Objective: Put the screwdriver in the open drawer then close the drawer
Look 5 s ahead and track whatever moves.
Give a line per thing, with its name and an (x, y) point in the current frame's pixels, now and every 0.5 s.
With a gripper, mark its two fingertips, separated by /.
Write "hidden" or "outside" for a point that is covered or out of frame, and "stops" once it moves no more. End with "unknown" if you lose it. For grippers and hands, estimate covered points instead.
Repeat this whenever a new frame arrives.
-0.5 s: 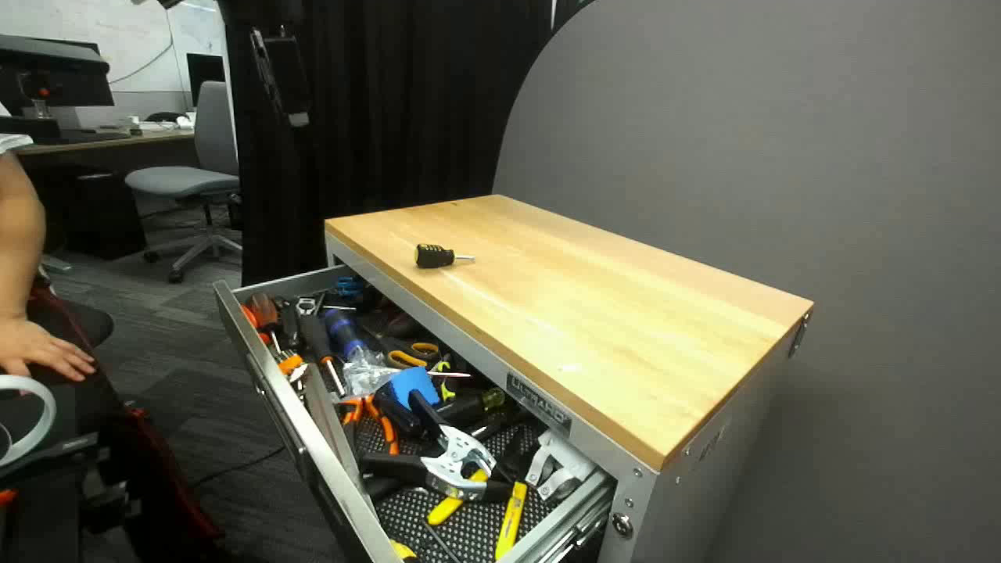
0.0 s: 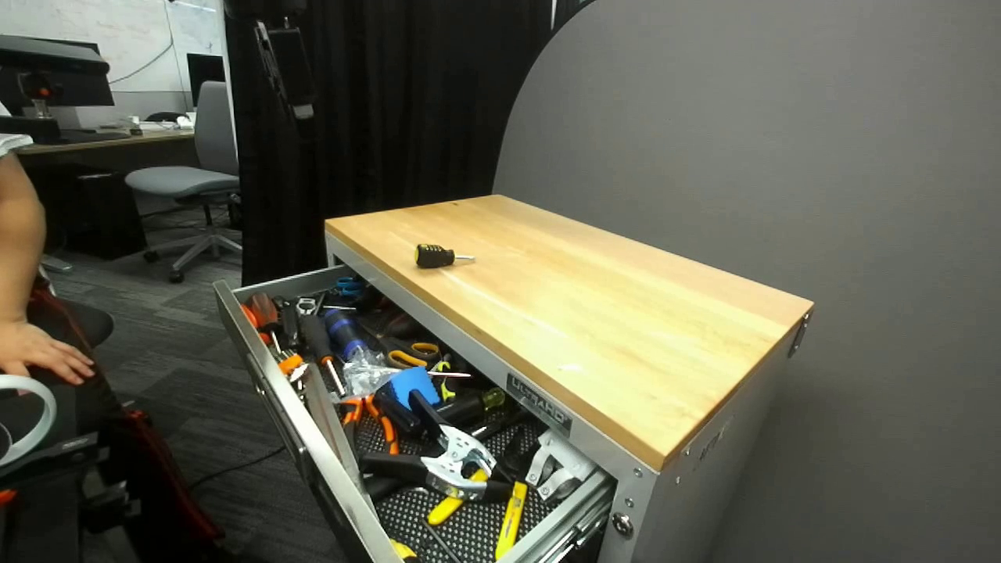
stubby black and yellow screwdriver: (440, 257) (440, 257) (440, 257) (439, 257) (423, 260) (381, 308) (353, 373) (352, 375) hidden hidden hidden
wide metal tool drawer: (407, 419) (407, 419) (407, 419) (407, 419) (407, 419) (407, 419) (407, 419) (407, 419) (423, 417) (453, 413) (471, 410)
gripper: (313, 140)/(300, 126) (380, 171)/(366, 163) (449, 229)/(432, 218) (461, 274)/(447, 262) (439, 273)/(435, 265) (379, 292)/(380, 285) (222, 375)/(269, 359) (120, 414)/(182, 397) (237, 394)/(251, 387) (335, 359)/(335, 359) (373, 340)/(373, 340)

